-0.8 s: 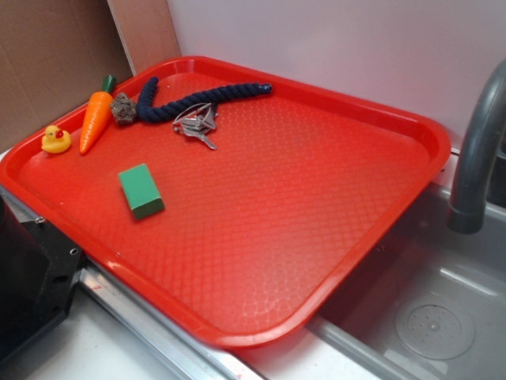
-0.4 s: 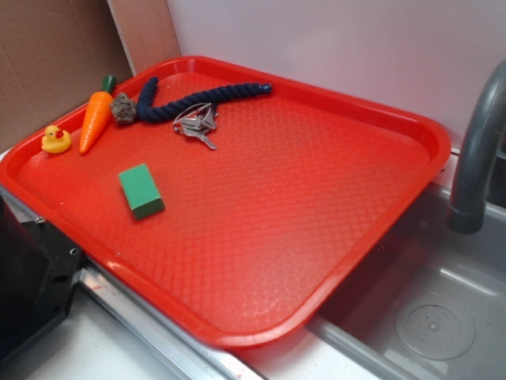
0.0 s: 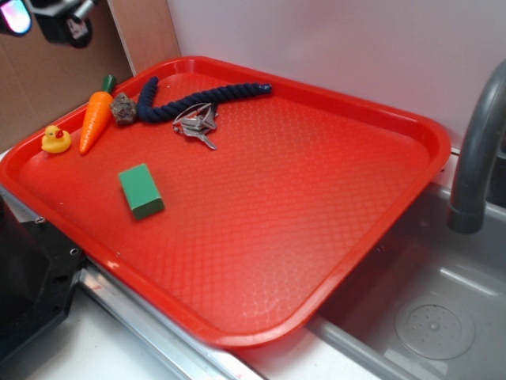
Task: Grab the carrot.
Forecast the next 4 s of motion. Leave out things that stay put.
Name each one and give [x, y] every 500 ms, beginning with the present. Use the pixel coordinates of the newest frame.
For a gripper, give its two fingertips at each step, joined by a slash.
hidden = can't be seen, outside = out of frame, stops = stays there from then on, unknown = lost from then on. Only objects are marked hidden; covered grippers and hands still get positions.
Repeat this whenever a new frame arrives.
orange toy carrot: [96, 116] [96, 116] [96, 116] [106, 110] [124, 114] [143, 127] [146, 134] [145, 139] [116, 81]
brown rock: [123, 109] [123, 109] [123, 109] [134, 103] [159, 101] [193, 109] [200, 109] stops
dark blue rope: [194, 99] [194, 99] [194, 99] [204, 97] [224, 95] [235, 94] stops
bunch of silver keys: [197, 123] [197, 123] [197, 123] [197, 123] [198, 124] [210, 131] [213, 133] stops
robot's right gripper: [32, 34]/[81, 43] [63, 74]/[106, 84] [78, 106]/[117, 118] [97, 109]/[133, 122] [119, 118]/[141, 125] [140, 132]/[162, 140] [141, 139]/[175, 151] [156, 133]/[184, 145] [119, 78]/[148, 87]

